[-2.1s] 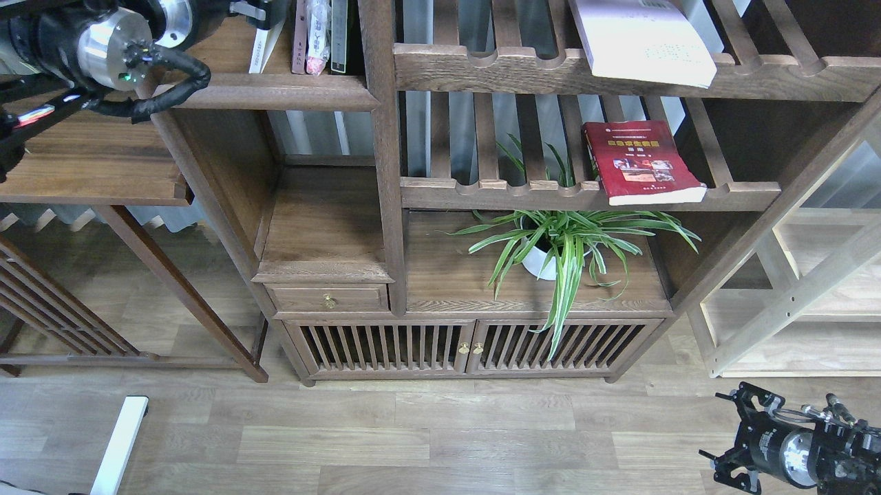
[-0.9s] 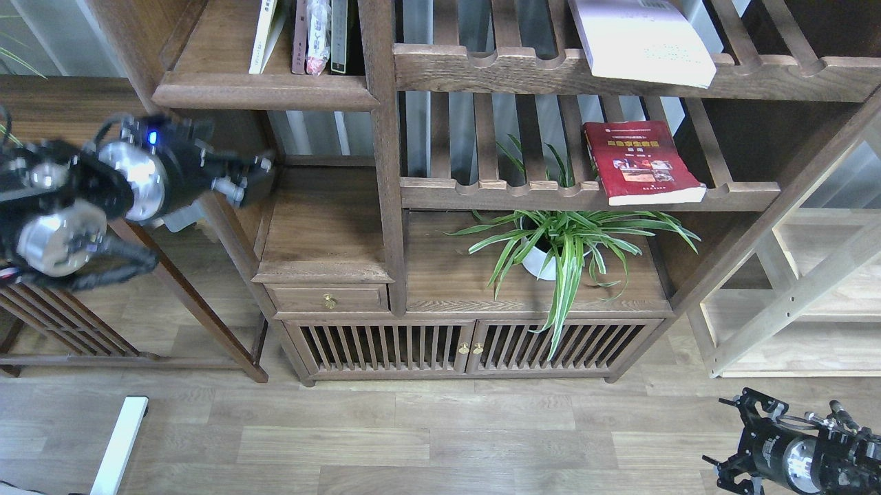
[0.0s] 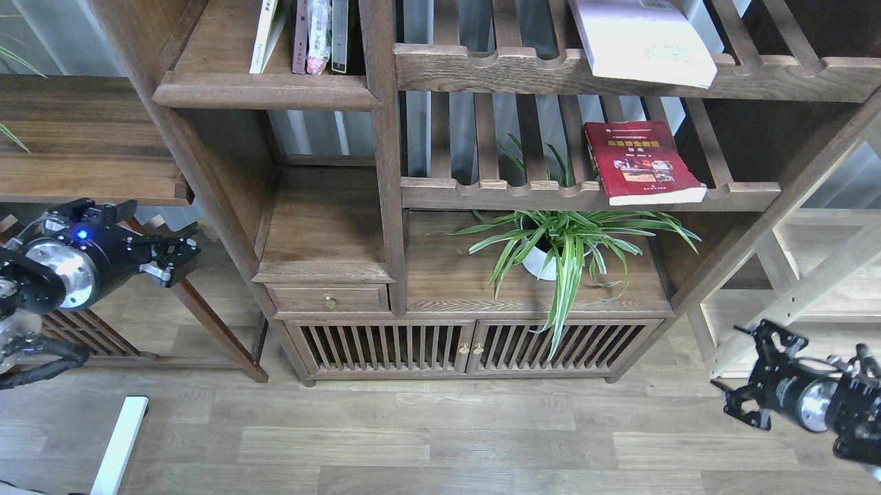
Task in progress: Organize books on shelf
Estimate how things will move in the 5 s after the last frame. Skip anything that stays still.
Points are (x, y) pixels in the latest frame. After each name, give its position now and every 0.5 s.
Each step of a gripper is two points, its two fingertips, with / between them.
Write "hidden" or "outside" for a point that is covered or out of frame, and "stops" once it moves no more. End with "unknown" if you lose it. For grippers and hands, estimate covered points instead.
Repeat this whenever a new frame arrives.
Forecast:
lavender book: (640, 33) (640, 33) (640, 33) (640, 33) (640, 33) (640, 33) (640, 29) (658, 15) (731, 4) (798, 5) (850, 6)
left gripper: (197, 246)/(135, 208) (183, 246)/(118, 206) (183, 246)/(118, 206) (185, 247)/(119, 207) (187, 248)/(123, 207) (185, 246)/(121, 206) (183, 245)/(118, 205) stops
right gripper: (734, 326)/(712, 381) (782, 190)/(749, 251) (795, 111)/(749, 179) (763, 44)/(719, 120) (707, 35)/(670, 114) (657, 20)/(633, 98) (652, 26)/(655, 84) (672, 26)/(683, 66) (754, 6)/(756, 50) (825, 6)/(820, 51) (876, 14)/(869, 60)

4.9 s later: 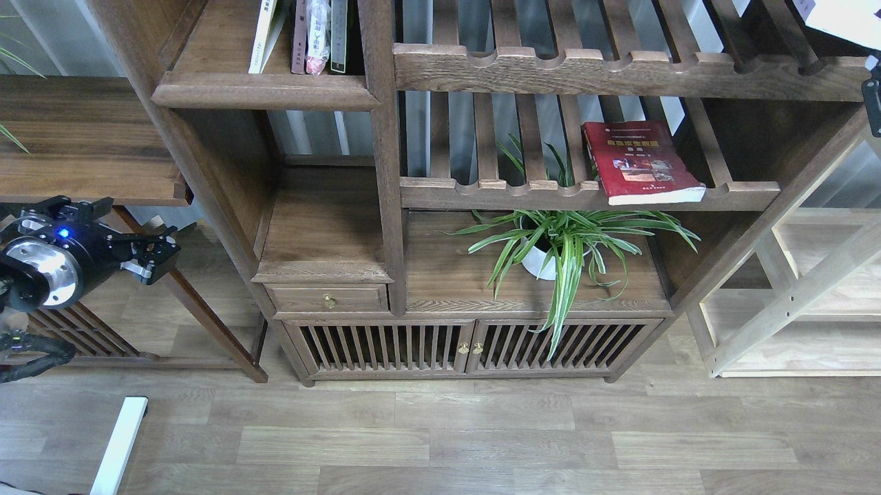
lavender book: (847, 7) (874, 3) hidden (870, 9) (856, 11) (826, 14) (810, 11) (850, 26) (867, 84) (858, 199) (844, 292)
left gripper: (178, 242)/(112, 203) (178, 242)/(112, 203) (182, 239)/(116, 202) (182, 237)/(116, 201) (182, 235)/(116, 199) (182, 235)/(116, 199) (179, 235)/(113, 199) (183, 234)/(117, 198) (186, 234)/(120, 198) (216, 238)/(148, 202) (248, 250)/(183, 211)
right gripper: (876, 14)/(869, 60) outside outside outside outside (864, 19)/(878, 41) (864, 8)/(878, 30) outside outside outside outside

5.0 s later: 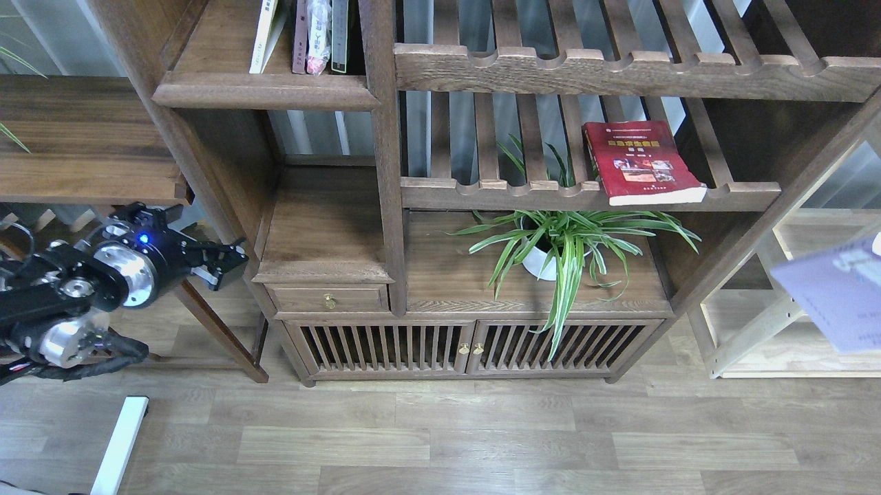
lavender book: (847, 290) (789, 324) (667, 355) (602, 360) (521, 362) (482, 362) (459, 360) (449, 349) (445, 352) (450, 350) (453, 356)
left gripper: (246, 249)/(182, 210) (278, 264)/(217, 225) (319, 293)/(268, 249) (369, 343)/(333, 289) (418, 376)/(401, 317) (425, 398)/(418, 333) (435, 399)/(431, 331) (429, 397)/(428, 338) (419, 375)/(417, 345) (427, 368)/(423, 344) (440, 367)/(427, 342)
right gripper: outside (834, 307)/(811, 325) (700, 339)/(678, 356) (633, 345)/(615, 363) (554, 346)/(538, 366) (517, 345)/(498, 366) (491, 342)/(475, 364) (474, 330)/(457, 355) (468, 331)/(452, 356) (474, 328)/(456, 354) (462, 316)/(460, 363)

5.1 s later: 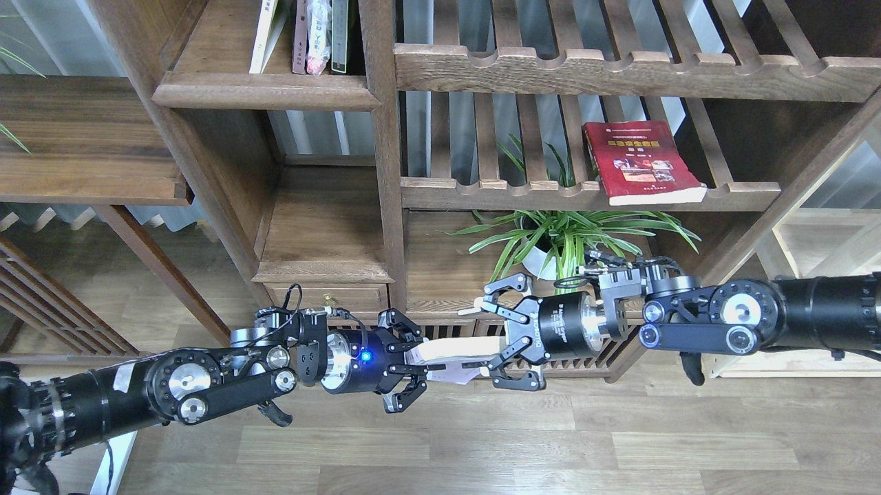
lavender book: (453, 357) (455, 334) (418, 281) (351, 204) (281, 91) (217, 51) (162, 34) (121, 19) (171, 11) (172, 10) (212, 11)
left gripper: (443, 367)/(428, 341) (439, 348)/(414, 322) (409, 298)/(373, 270) (353, 223)/(295, 193) (291, 118)/(221, 90) (216, 62)/(144, 37) (146, 30)/(79, 11) (101, 4)/(48, 0) (144, 3)/(111, 0) (151, 5)/(128, 0) (211, 4)/(191, 0)
right gripper: (458, 312)/(461, 366) (591, 300)/(584, 366) (692, 323)/(675, 381) (731, 342)/(710, 398) (736, 345)/(714, 400) (737, 347)/(715, 402) (735, 348)/(712, 403) (733, 351)/(711, 407) (742, 359)/(720, 416) stops

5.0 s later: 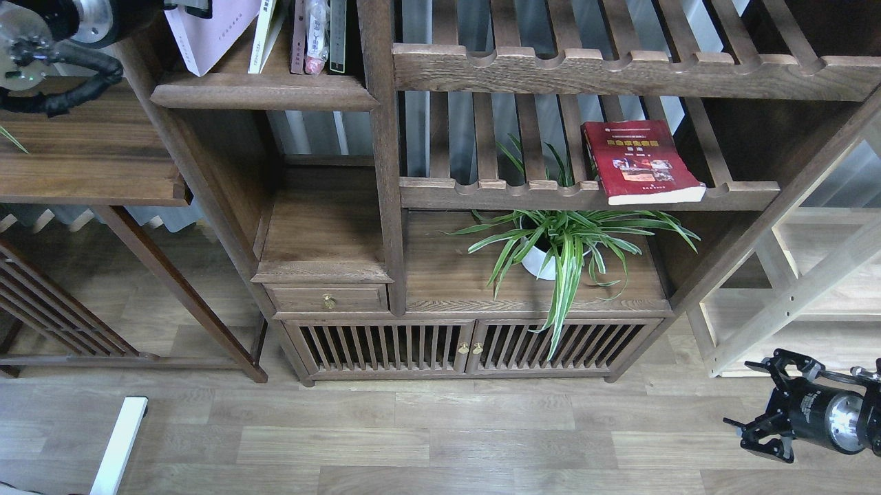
lavender book: (213, 11) (204, 7) (231, 8) (234, 17) (232, 18) (230, 21) (234, 21) (241, 21) (240, 21) (241, 20) (248, 18)
left gripper: (212, 4)/(193, 0) (217, 0)/(200, 0) (259, 0)/(234, 0) (261, 0)/(236, 0) (260, 0)/(234, 0) (268, 2)/(238, 0) (279, 8)/(245, 0) (290, 9)/(251, 0) (291, 7)/(251, 0) (289, 7)/(248, 0) outside
right gripper: (745, 362)/(724, 419) (741, 362)/(719, 418) (743, 363)/(723, 421) (743, 363)/(724, 421) (741, 366)/(722, 424) (744, 372)/(724, 431) (745, 377)/(727, 434) stops

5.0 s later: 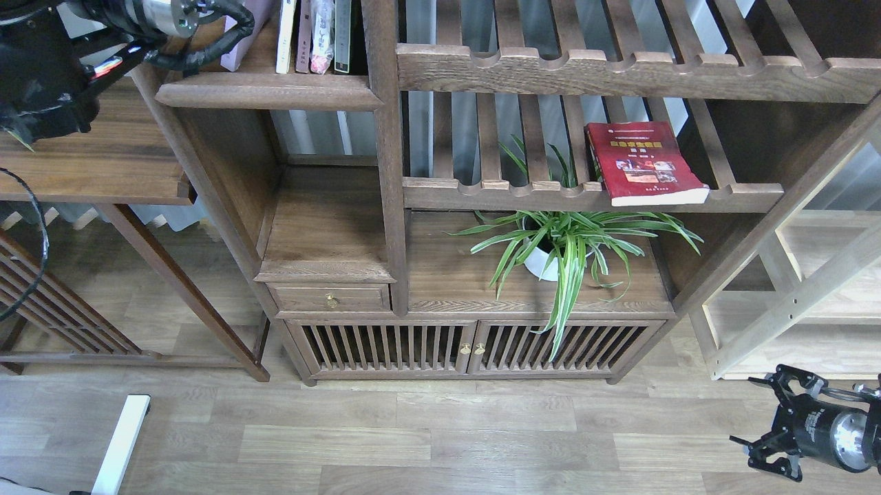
left gripper: outside outside outside outside outside outside outside outside outside (282, 18)/(235, 13) (262, 63)/(220, 47)

